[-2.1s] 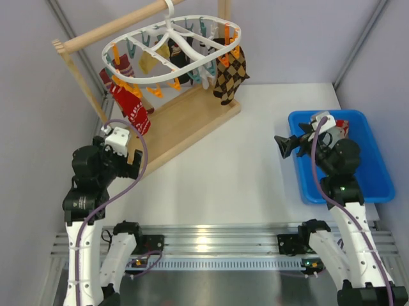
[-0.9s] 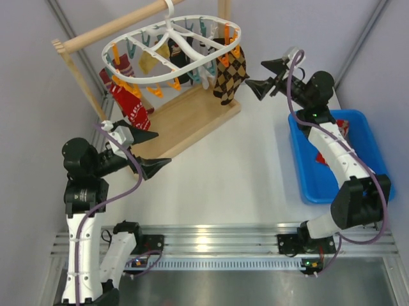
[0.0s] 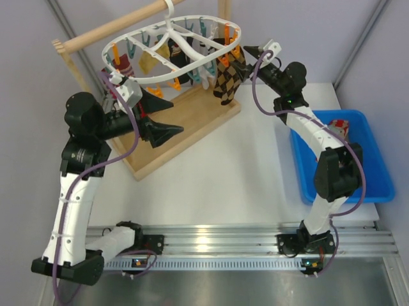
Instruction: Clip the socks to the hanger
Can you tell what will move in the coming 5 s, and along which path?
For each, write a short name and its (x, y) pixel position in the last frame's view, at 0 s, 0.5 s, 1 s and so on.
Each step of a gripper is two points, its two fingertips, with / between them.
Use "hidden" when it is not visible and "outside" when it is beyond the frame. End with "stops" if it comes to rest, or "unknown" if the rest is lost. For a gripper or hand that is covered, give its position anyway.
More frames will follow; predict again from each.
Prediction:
robot's left gripper: (174, 105)/(183, 127) (218, 96)/(227, 117) (228, 84)/(237, 89) (236, 71)/(242, 71) (234, 62)/(244, 59) (229, 59)/(246, 53) (227, 58)/(242, 50) (226, 61)/(241, 54) (217, 65)/(234, 60) (195, 50)/(218, 49) (210, 71)/(224, 69)
robot's right gripper: (230, 61)/(243, 48) (230, 59)/(238, 49) (232, 55)/(235, 53) (237, 51)/(240, 48) (237, 62)/(241, 60) (240, 62)/(243, 60) (239, 64)/(242, 61) (238, 65)/(241, 63) (235, 69)/(238, 67) (231, 71)/(234, 70) (228, 72)/(229, 72)

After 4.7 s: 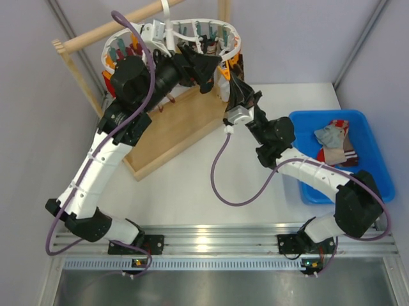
white round clip hanger: (171, 50) (171, 47) (169, 43) (161, 43) (155, 42) (156, 42) (157, 43) (157, 43) (156, 42) (161, 46) (163, 48)
robot's left gripper: (200, 56)/(219, 57) (218, 72)/(232, 69) (221, 67)/(229, 64) (218, 66)/(218, 66) (210, 67)/(210, 67) (208, 69)/(208, 69) (208, 69)/(208, 69) (208, 69)/(208, 69) (209, 70)/(209, 70) (216, 72)/(218, 73) (229, 74)/(235, 75)
robot's right gripper: (229, 72)/(229, 72) (228, 73)/(228, 73) (232, 71)/(232, 71) (229, 72)/(231, 71) (243, 66)/(260, 48) (231, 73)/(235, 62) (223, 73)/(226, 61) (215, 74)/(219, 62) (213, 72)/(215, 68) (219, 69)/(221, 65) (222, 71)/(225, 66)

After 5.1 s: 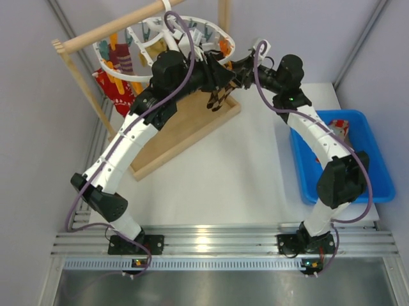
white round clip hanger: (164, 48) (163, 41) (161, 39) (162, 41) (160, 45) (159, 45) (160, 44) (161, 44) (162, 45) (165, 44) (165, 42)
robot's left gripper: (227, 74)/(235, 74) (220, 70)/(230, 66) (216, 70)/(228, 65) (214, 72)/(225, 72) (230, 67)/(234, 88) (226, 77)/(222, 92) (228, 71)/(222, 83) (230, 69)/(224, 80) (230, 68)/(226, 76) (229, 69)/(228, 72) (230, 69)/(225, 78)
robot's right gripper: (223, 71)/(225, 66) (219, 75)/(222, 71) (217, 75)/(221, 71) (218, 77)/(222, 73) (218, 76)/(221, 72) (219, 78)/(221, 74) (220, 79)/(223, 74) (223, 76)/(226, 71) (225, 73)/(228, 68) (229, 72)/(232, 66) (227, 74)/(229, 69)

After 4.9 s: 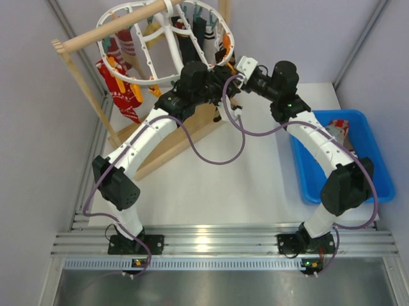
robot's left gripper: (230, 69)/(225, 78) (229, 70)/(223, 81) (229, 68)/(222, 81) (229, 60)/(221, 74) (231, 63)/(223, 75) (233, 63)/(226, 74) (228, 69)/(228, 69) stops
robot's right gripper: (227, 74)/(230, 68) (225, 75)/(228, 70) (226, 74)/(229, 69) (225, 76)/(228, 71) (226, 76)/(229, 71) (227, 76)/(230, 70) (230, 74)/(233, 69) (230, 79)/(235, 69) (235, 89)/(250, 66) (256, 91)/(272, 73) (276, 91)/(287, 83)

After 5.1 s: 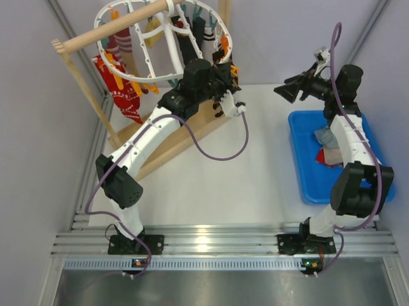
robot's right gripper: (274, 89)/(284, 81) (239, 69)/(241, 59) (232, 77)/(234, 68) (226, 80)/(227, 76) (229, 78)/(230, 74) (229, 77)/(230, 73) (229, 77)/(230, 73) (227, 93)/(234, 73) (273, 91)/(288, 73) (328, 127)/(341, 118) (331, 138)/(339, 137)

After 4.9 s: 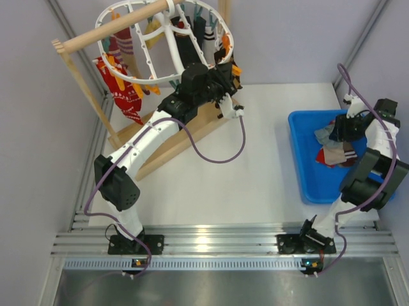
grey sock: (330, 135) (330, 135) (330, 135) (329, 136) (327, 137) (325, 136) (326, 137) (327, 138) (331, 134) (323, 151) (318, 170)
robot's right gripper: (330, 138)/(339, 137) (330, 138)/(337, 138) (323, 133)/(329, 133) (324, 132)/(325, 131) (329, 127)/(330, 127) (336, 121)/(337, 121) (327, 135)/(333, 134) (328, 140)/(334, 139) (337, 134)/(337, 133) (326, 139)/(326, 139) (328, 158)/(333, 149)

